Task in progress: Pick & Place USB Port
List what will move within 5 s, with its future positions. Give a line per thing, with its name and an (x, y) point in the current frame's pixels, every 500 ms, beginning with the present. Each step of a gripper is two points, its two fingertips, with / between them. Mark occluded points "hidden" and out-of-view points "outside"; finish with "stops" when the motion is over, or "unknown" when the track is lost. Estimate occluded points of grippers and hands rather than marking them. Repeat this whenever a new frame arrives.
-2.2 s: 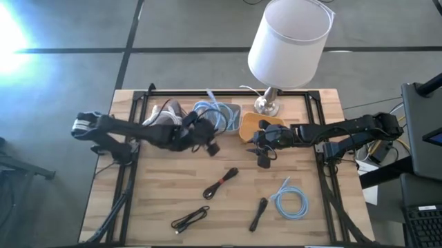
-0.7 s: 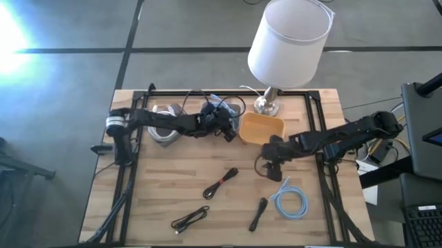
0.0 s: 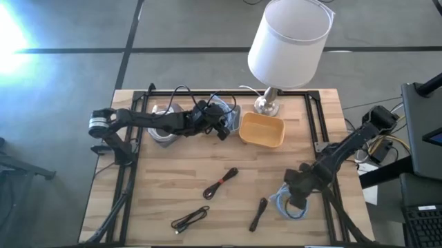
light blue coiled cable: (291, 201) (288, 203) (282, 203) (264, 186) (240, 142) (225, 120) (220, 115) stops
robot's left gripper: (222, 112)/(226, 117) (222, 112)/(226, 117) (222, 112)/(226, 117) (222, 112)/(226, 117) (214, 107)/(218, 112) (210, 107)/(214, 113) (210, 107)/(213, 113) (208, 110)/(212, 116) (208, 126)/(211, 132) (205, 136)/(207, 141) (205, 135)/(208, 141)
robot's right gripper: (294, 194)/(296, 188) (293, 191)/(295, 187) (288, 195)/(288, 195) (268, 175)/(268, 174) (248, 127)/(249, 127) (232, 115)/(233, 114) (228, 107)/(228, 106) (227, 110)/(229, 107) (233, 115)/(235, 112) (244, 154)/(244, 149) (266, 195)/(262, 191)

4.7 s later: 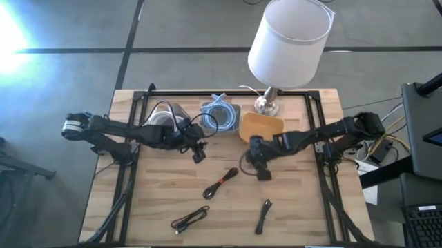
tightly bundled black cable: (263, 216) (263, 216) (263, 216) (261, 216) (260, 210) (259, 156) (265, 122) (265, 129) (264, 132) stops
robot's right gripper: (249, 166)/(248, 161) (269, 204)/(266, 200) (269, 212)/(265, 208) (265, 209)/(262, 205) (264, 206)/(263, 204) (264, 160)/(263, 159) (272, 124)/(272, 124) (270, 131)/(270, 129) (263, 133)/(265, 128) (246, 153)/(245, 147) (232, 173)/(230, 165)

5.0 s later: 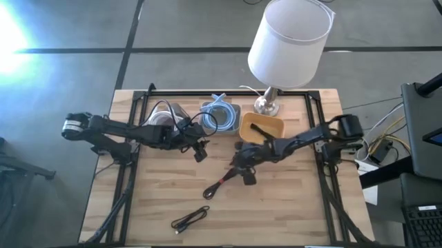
black cable with red tie: (220, 183) (219, 178) (223, 173) (240, 153) (257, 133) (261, 131) stops
robot's left gripper: (206, 134)/(209, 139) (206, 134)/(209, 139) (206, 134)/(208, 140) (205, 134)/(208, 140) (206, 134)/(209, 140) (206, 134)/(209, 139) (208, 137)/(210, 142) (209, 174)/(210, 180) (201, 208)/(202, 214) (199, 210)/(200, 216) (200, 206)/(201, 212)
robot's right gripper: (232, 173)/(230, 166) (229, 178)/(227, 173) (234, 173)/(234, 172) (255, 148)/(255, 148) (273, 131)/(274, 130) (270, 136)/(271, 134) (267, 136)/(269, 131) (258, 133)/(261, 127) (256, 133)/(259, 128) stops

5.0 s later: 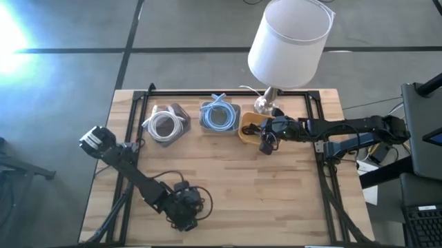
loosely looped black USB cable: (187, 215) (187, 215) (187, 215) (195, 204) (209, 186) (216, 177) (218, 177) (221, 179) (225, 183) (233, 168) (247, 146)
robot's left gripper: (200, 206)/(201, 212) (197, 204)/(198, 209) (196, 206)/(198, 211) (201, 203)/(201, 203) (217, 181)/(217, 181) (226, 172)/(226, 173) (227, 174)/(227, 175) (228, 173)/(228, 174) (227, 171)/(228, 173) (226, 167)/(227, 173) (225, 167)/(226, 173)
robot's right gripper: (255, 132)/(257, 127) (255, 133)/(257, 128) (256, 133)/(258, 128) (253, 140)/(254, 135) (243, 163)/(242, 157) (235, 173)/(232, 166) (232, 173)/(230, 166) (232, 172)/(231, 170) (236, 168)/(236, 168) (244, 167)/(244, 167) (267, 136)/(267, 136)

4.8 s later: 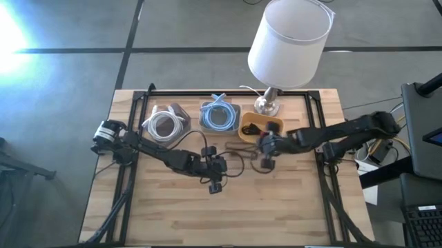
loosely looped black USB cable: (244, 149) (251, 142) (258, 136) (265, 130) stops
robot's left gripper: (225, 167)/(227, 173) (225, 167)/(226, 173) (225, 167)/(226, 173) (226, 165)/(227, 171) (202, 137)/(204, 144) (181, 133)/(183, 139) (170, 128)/(173, 134) stops
robot's right gripper: (256, 146)/(256, 146) (278, 121)/(278, 121) (279, 129)/(279, 128) (275, 129)/(277, 125) (269, 135)/(270, 130) (271, 142)/(271, 138) (284, 141)/(284, 137) (290, 132)/(290, 128) (282, 144)/(281, 140) (280, 148)/(279, 144) (278, 149)/(278, 147)

